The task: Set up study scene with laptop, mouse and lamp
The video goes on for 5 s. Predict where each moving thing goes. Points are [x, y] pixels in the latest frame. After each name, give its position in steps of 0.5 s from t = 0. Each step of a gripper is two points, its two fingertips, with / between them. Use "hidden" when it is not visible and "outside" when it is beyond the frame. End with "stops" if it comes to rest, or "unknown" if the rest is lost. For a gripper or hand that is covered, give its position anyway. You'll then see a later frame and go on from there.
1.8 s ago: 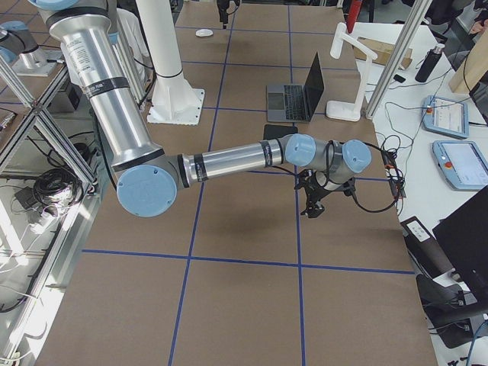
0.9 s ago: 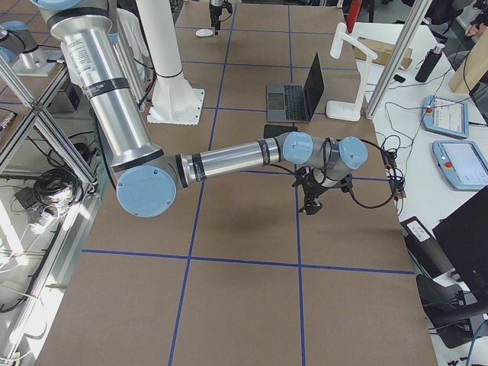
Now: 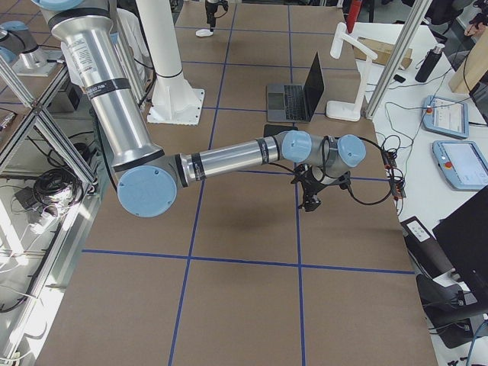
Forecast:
white computer mouse: [204, 33] [204, 33] [204, 33] [204, 33] [204, 33] [204, 33] [204, 32] [204, 30] [204, 35] [203, 40] [203, 45]
robot's left gripper: [208, 26]/[211, 33] [206, 30]/[209, 37] [205, 30]/[208, 37] [205, 30]/[207, 38] [203, 30]/[206, 38] [203, 31]/[205, 39] [203, 33]/[205, 39] [202, 32]/[204, 36] [198, 33]/[200, 37] [198, 42]/[199, 46] [201, 47]/[202, 50]

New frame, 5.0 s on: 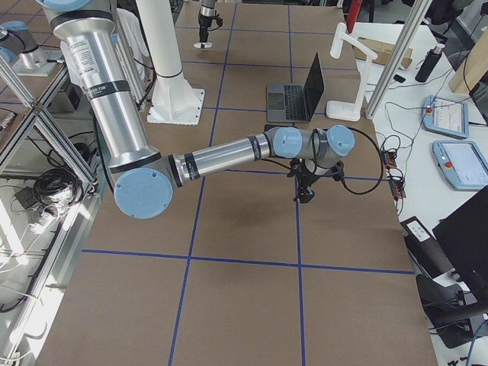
white computer mouse: [203, 45] [212, 55] [222, 64] [231, 74] [241, 85] [254, 103] [267, 120] [277, 133] [278, 135] stops
robot's left gripper: [201, 47]/[202, 50] [211, 57]/[213, 60] [219, 66]/[221, 69] [228, 74]/[229, 77] [239, 86]/[239, 91] [255, 108]/[255, 114] [269, 124]/[268, 131] [277, 132]/[276, 140] stops

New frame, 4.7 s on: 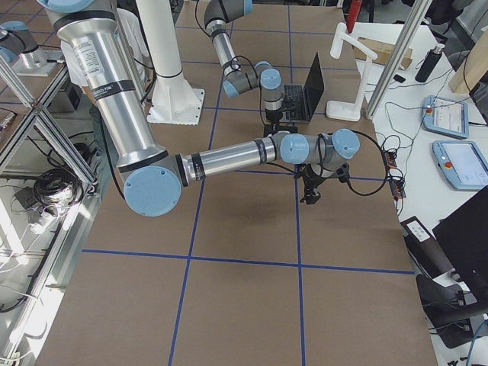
robot's left gripper: [277, 135]/[276, 143] [277, 135]/[276, 143] [277, 134]/[276, 143] [279, 129]/[278, 140] [277, 97]/[277, 106] [275, 49]/[272, 55] [279, 10]/[274, 17] outside outside outside outside
robot's right gripper: [296, 179]/[302, 201] [296, 179]/[302, 201] [296, 179]/[302, 201] [296, 179]/[302, 201] [299, 179]/[306, 201] [306, 192]/[313, 215] [288, 210]/[295, 235] [275, 223]/[280, 248] [276, 220]/[280, 246] [262, 220]/[265, 246] [260, 219]/[263, 246]

